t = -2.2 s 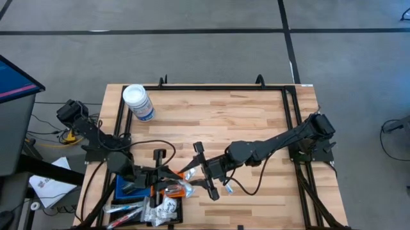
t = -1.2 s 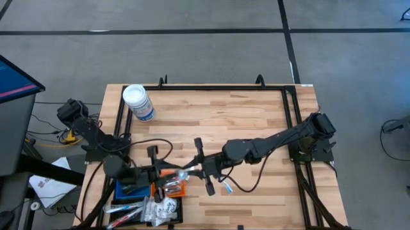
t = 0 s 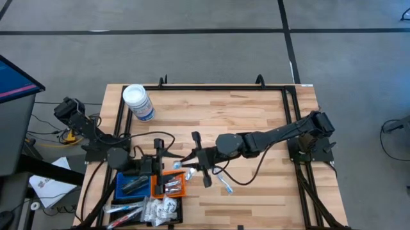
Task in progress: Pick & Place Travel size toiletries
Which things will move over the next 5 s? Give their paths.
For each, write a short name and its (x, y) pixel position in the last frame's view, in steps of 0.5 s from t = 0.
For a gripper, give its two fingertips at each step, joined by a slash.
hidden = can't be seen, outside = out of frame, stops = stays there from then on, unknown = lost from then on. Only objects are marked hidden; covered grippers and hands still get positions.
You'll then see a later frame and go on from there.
wrapped blue toothbrush: (177, 165) (177, 167) (175, 172) (174, 174) (173, 175) (157, 179) (146, 190) (140, 199) (136, 204) (135, 204) (133, 206)
robot's left gripper: (185, 158)/(186, 172) (184, 164)/(185, 168) (184, 168)/(184, 169) (179, 161)/(180, 161) (179, 170)/(179, 171) (159, 181)/(159, 181) (146, 193)/(147, 194) (134, 205)/(134, 205) (135, 208)/(135, 208) (129, 204)/(130, 204) (130, 208)/(130, 208)
robot's right gripper: (177, 165)/(177, 163) (178, 165)/(177, 164) (179, 168)/(177, 161) (190, 168)/(187, 154) (194, 166)/(191, 152) (195, 156)/(193, 143) stops

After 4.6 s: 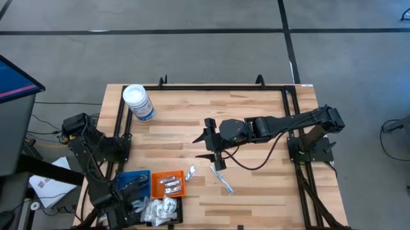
wrapped blue toothbrush: (135, 204) (133, 207) hidden hidden hidden hidden (129, 211) stops
robot's left gripper: (128, 206)/(128, 207) (128, 208)/(129, 209) (130, 205)/(133, 210) (133, 207)/(133, 207) (133, 209)/(133, 209) (129, 205)/(134, 211) (144, 189)/(147, 196) (166, 153)/(169, 162) (170, 153)/(173, 162) (168, 156)/(171, 164) (174, 166)/(175, 174)
robot's right gripper: (196, 156)/(193, 143) (196, 156)/(193, 143) (196, 156)/(193, 143) (196, 156)/(194, 143) (196, 156)/(194, 143) (196, 156)/(193, 143) (214, 145)/(212, 132) (216, 149)/(215, 137) (206, 140)/(207, 130) (217, 173)/(218, 169) (226, 181)/(228, 178)

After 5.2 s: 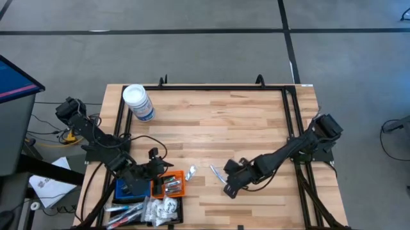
wrapped blue toothbrush: (222, 180) (223, 179) (227, 174) (229, 171) (229, 171) (229, 171) (228, 171) (223, 168) (215, 167) (213, 168) hidden
robot's left gripper: (174, 166)/(175, 175) (175, 167)/(176, 176) (176, 169)/(176, 178) (176, 170)/(176, 179) (176, 171)/(176, 181) (174, 174)/(174, 183) (175, 174)/(175, 183) (176, 172)/(176, 182) (197, 172)/(196, 181) (206, 167)/(204, 176) (207, 166)/(205, 174)
robot's right gripper: (227, 181)/(229, 178) (219, 189)/(219, 188) (230, 177)/(230, 177) (231, 172)/(231, 170) (231, 177)/(233, 167) (234, 175)/(236, 165) (232, 172)/(233, 165) (229, 169)/(229, 168) (214, 170)/(214, 169) stops

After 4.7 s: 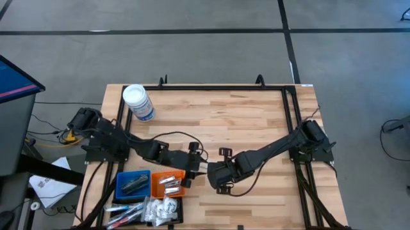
wrapped blue toothbrush: (214, 168) hidden hidden hidden (176, 185) (147, 199) (128, 207) stops
robot's left gripper: (208, 164)/(207, 173) (210, 164)/(208, 173) (210, 164)/(207, 171) (204, 172)/(204, 172) (170, 188)/(170, 189) (134, 220)/(135, 220) (116, 216)/(116, 216) (120, 215)/(121, 215) (117, 210)/(121, 214) (114, 213)/(116, 214) (118, 223)/(118, 223)
robot's right gripper: (216, 171)/(216, 171) (214, 169)/(214, 169) (216, 169)/(216, 169) (214, 173)/(214, 168) (212, 161)/(212, 154) (204, 152)/(205, 144) (204, 157)/(204, 150) stops

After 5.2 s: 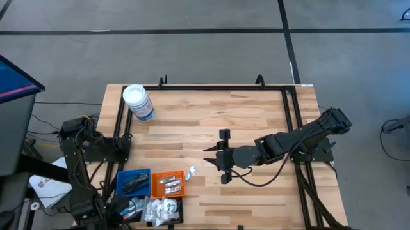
robot's left gripper: (115, 226)/(115, 226) (111, 226)/(111, 226) (120, 212)/(120, 212) (118, 224)/(118, 224) (119, 222)/(119, 222) (119, 222)/(119, 222) (148, 200)/(148, 200) (157, 188)/(157, 188) (165, 186)/(165, 186) stops
robot's right gripper: (204, 158)/(204, 151) (204, 158)/(204, 151) (204, 156)/(204, 149) (204, 157)/(204, 149) (205, 157)/(205, 149) (206, 156)/(206, 149) (211, 150)/(211, 145) (206, 162)/(204, 158) (196, 172)/(194, 167) (193, 177)/(190, 167) (193, 177)/(190, 168)

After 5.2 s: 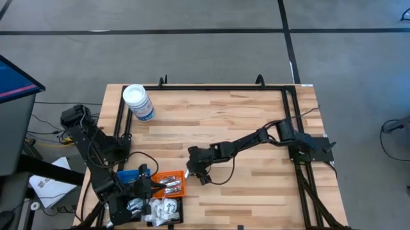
small silver packet: (190, 172) (191, 172) hidden (185, 176) (175, 181) (178, 178) (180, 177) (181, 186) stops
robot's left gripper: (166, 186)/(166, 186) (166, 187)/(166, 187) (167, 186)/(167, 186) (173, 178)/(173, 178) (171, 179)/(171, 179) (156, 179)/(156, 180) (168, 161)/(173, 169) (181, 184)/(181, 194) (188, 183)/(188, 192) (188, 185)/(188, 188) (189, 186)/(188, 187)
robot's right gripper: (192, 176)/(189, 169) (195, 173)/(195, 172) (203, 166)/(203, 166) (193, 174)/(193, 174) (181, 180)/(181, 180) (182, 181)/(182, 181) (182, 173)/(182, 173) (186, 188)/(186, 187) (184, 184)/(184, 183) stops

